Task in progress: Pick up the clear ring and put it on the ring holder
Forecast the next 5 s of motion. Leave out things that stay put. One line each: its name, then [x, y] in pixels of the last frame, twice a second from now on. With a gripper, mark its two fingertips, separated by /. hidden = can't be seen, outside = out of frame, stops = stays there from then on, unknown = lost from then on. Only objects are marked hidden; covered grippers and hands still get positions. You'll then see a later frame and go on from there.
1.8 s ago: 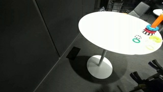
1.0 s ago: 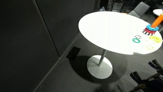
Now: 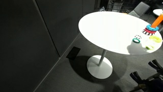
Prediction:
gripper: outside outside outside outside outside/[162, 29] outside/[159, 33] [161, 36]/[154, 38] [158, 41]/[151, 43] [156, 41]/[149, 43] [152, 41]/[145, 43] [150, 42]/[143, 43]

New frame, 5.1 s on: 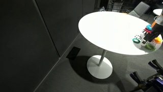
clear ring: [150, 42] [149, 42] [149, 42] [152, 39] [157, 31] [160, 23] [162, 15] hidden hidden hidden hidden
gripper: [149, 42]/[143, 43] [147, 42]/[143, 44] [146, 43]/[144, 43] [148, 40]/[146, 40] [154, 33]/[152, 33] [158, 24]/[156, 24] [162, 15]/[160, 16] outside/[162, 13] outside/[162, 14] outside/[161, 15] outside/[161, 15]

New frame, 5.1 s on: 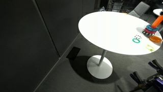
gripper: outside/[161, 15] outside/[160, 15] outside/[160, 13] outside/[159, 11] outside/[157, 10] outside/[156, 9] outside/[156, 10] outside/[156, 10] outside/[156, 10] stops

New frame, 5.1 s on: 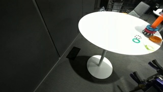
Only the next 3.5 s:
clear ring: [162, 15] [162, 15] [158, 21] [155, 26] stops
gripper: [162, 12]/[154, 11] [162, 13]/[154, 12] [162, 13]/[154, 12] [162, 13]/[155, 12] outside/[161, 12] outside outside unknown

